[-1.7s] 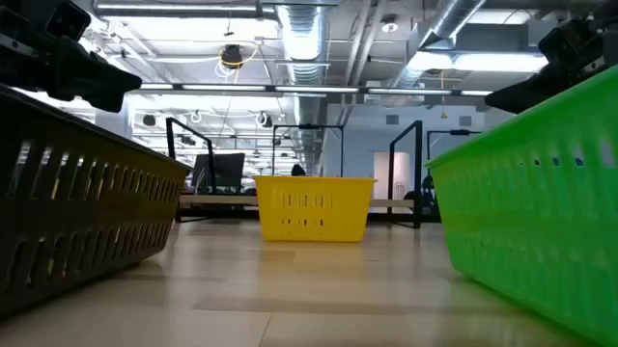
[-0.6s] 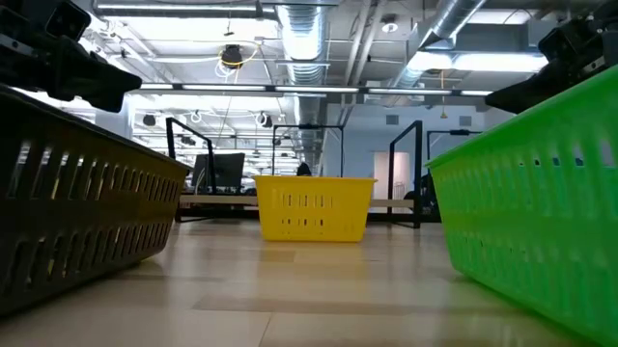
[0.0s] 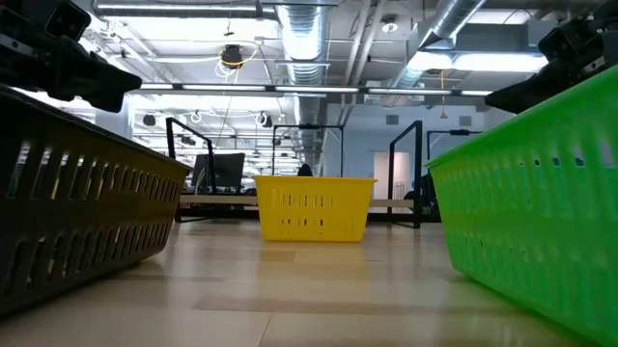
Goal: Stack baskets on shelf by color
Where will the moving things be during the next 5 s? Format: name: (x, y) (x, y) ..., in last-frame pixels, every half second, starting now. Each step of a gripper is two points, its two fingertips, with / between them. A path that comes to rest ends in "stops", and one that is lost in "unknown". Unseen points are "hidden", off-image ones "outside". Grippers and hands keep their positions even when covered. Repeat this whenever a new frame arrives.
robot's left gripper: (139, 88)/(139, 88) (139, 88)/(139, 88) (142, 89)/(142, 89) (145, 90)/(145, 90) (159, 77)/(159, 77) (158, 65)/(158, 65) (97, 109)/(97, 109) (45, 129)/(46, 129) (24, 136)/(53, 141) (9, 175)/(44, 180) (21, 212)/(42, 213)
robot's right gripper: (486, 104)/(483, 106) (486, 104)/(483, 106) (486, 104)/(483, 106) (486, 104)/(483, 106) (482, 50)/(480, 54) outside outside outside outside stops

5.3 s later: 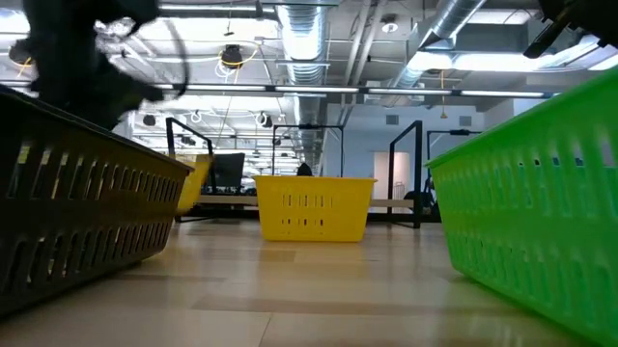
small yellow basket: (156, 180) (228, 58) (279, 72) (305, 149) (301, 158) (262, 142) (241, 145) (264, 112) (268, 119) (259, 151) (251, 177)
robot's left gripper: (96, 179)/(97, 179) (225, 22)/(225, 22) (266, 83)/(266, 83) (289, 158)/(289, 158) (283, 166)/(283, 166) (240, 142)/(240, 142) (220, 149)/(220, 149) (239, 132)/(239, 132) (271, 146)/(271, 146) (247, 180)/(247, 180) (229, 182)/(229, 182)

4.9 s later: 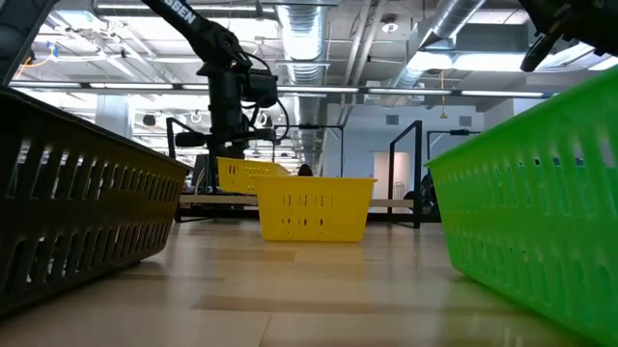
small yellow basket: (252, 176) (249, 177) (246, 178) (242, 178) (254, 179) (266, 179) (275, 179) stops
robot's left gripper: (230, 182)/(230, 182) (225, 183)/(225, 183) (224, 183)/(224, 183) (218, 183)/(226, 183) (225, 183)/(240, 182) (243, 181)/(257, 178) (251, 152)/(264, 149) (253, 59)/(264, 57) outside outside outside
robot's right gripper: outside outside outside outside outside outside outside outside/(485, 1) outside (556, 86)/(558, 87) (549, 99)/(557, 100)

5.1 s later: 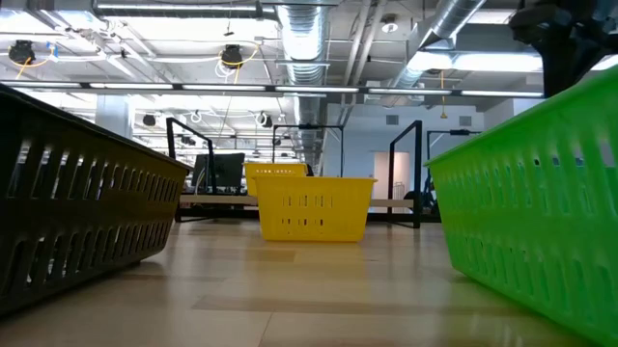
small black basket: hidden hidden hidden hidden hidden hidden (533, 133) (488, 0) (361, 12) (341, 71) (351, 98)
robot's right gripper: (549, 98)/(557, 99) (544, 92)/(552, 95) (527, 146)/(540, 151) (518, 189)/(534, 190) (505, 207)/(521, 206) (534, 219)/(536, 218) (568, 156)/(569, 156) (453, 2)/(453, 2) (358, 25)/(358, 25) (350, 86)/(350, 86) (363, 112)/(364, 112)

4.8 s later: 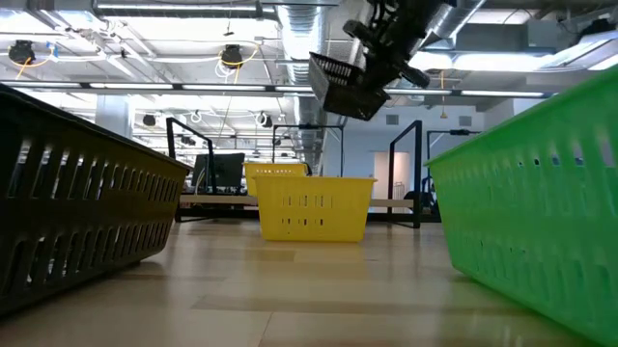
small black basket: (349, 87) (353, 116) (325, 98) (297, 80) (300, 99) (316, 133) (305, 136) (307, 153) (318, 152) (326, 145) (331, 155)
wooden shelf with black metal frame: (295, 185) (295, 185) (289, 185) (283, 185) (281, 185) (281, 185) (281, 185) (281, 185) (286, 185) (295, 185) (297, 185)
robot's left gripper: outside (149, 7)/(155, 1) stops
robot's right gripper: (358, 99)/(358, 99) (361, 127)/(361, 127) (350, 152)/(350, 152) (320, 84)/(320, 85) (303, 127)/(304, 127) (333, 145)/(334, 145) (318, 140)/(319, 140) (326, 168)/(326, 168) (330, 161)/(330, 161) (340, 154)/(340, 154) (338, 162)/(339, 162)

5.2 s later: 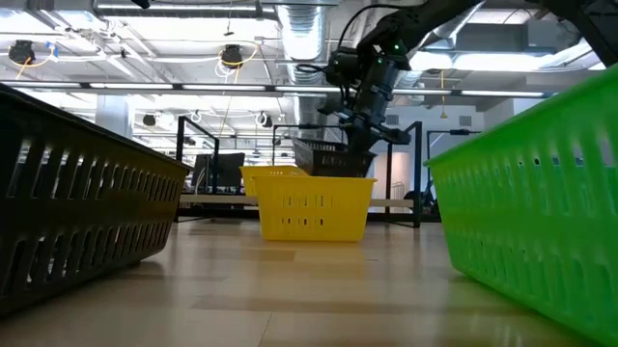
small yellow basket: (274, 180) (274, 180) (274, 180) (275, 180) (276, 180) (269, 180) (261, 179) (252, 180) stops
small black basket: (333, 159) (341, 174) (349, 178) (350, 180) (351, 181) (346, 179) (336, 178) (325, 178) (320, 178) stops
wooden shelf with black metal frame: (298, 185) (298, 185) (298, 185) (300, 185) (301, 185) (289, 184) (279, 183) (273, 184) stops
robot's right gripper: (348, 167)/(348, 167) (354, 183)/(354, 183) (369, 187)/(369, 187) (374, 188)/(374, 188) (370, 186)/(379, 189) (348, 165)/(360, 170) (337, 162)/(349, 168) (327, 162)/(338, 170) (305, 143)/(314, 154) (301, 145)/(302, 146) (338, 173)/(338, 174)

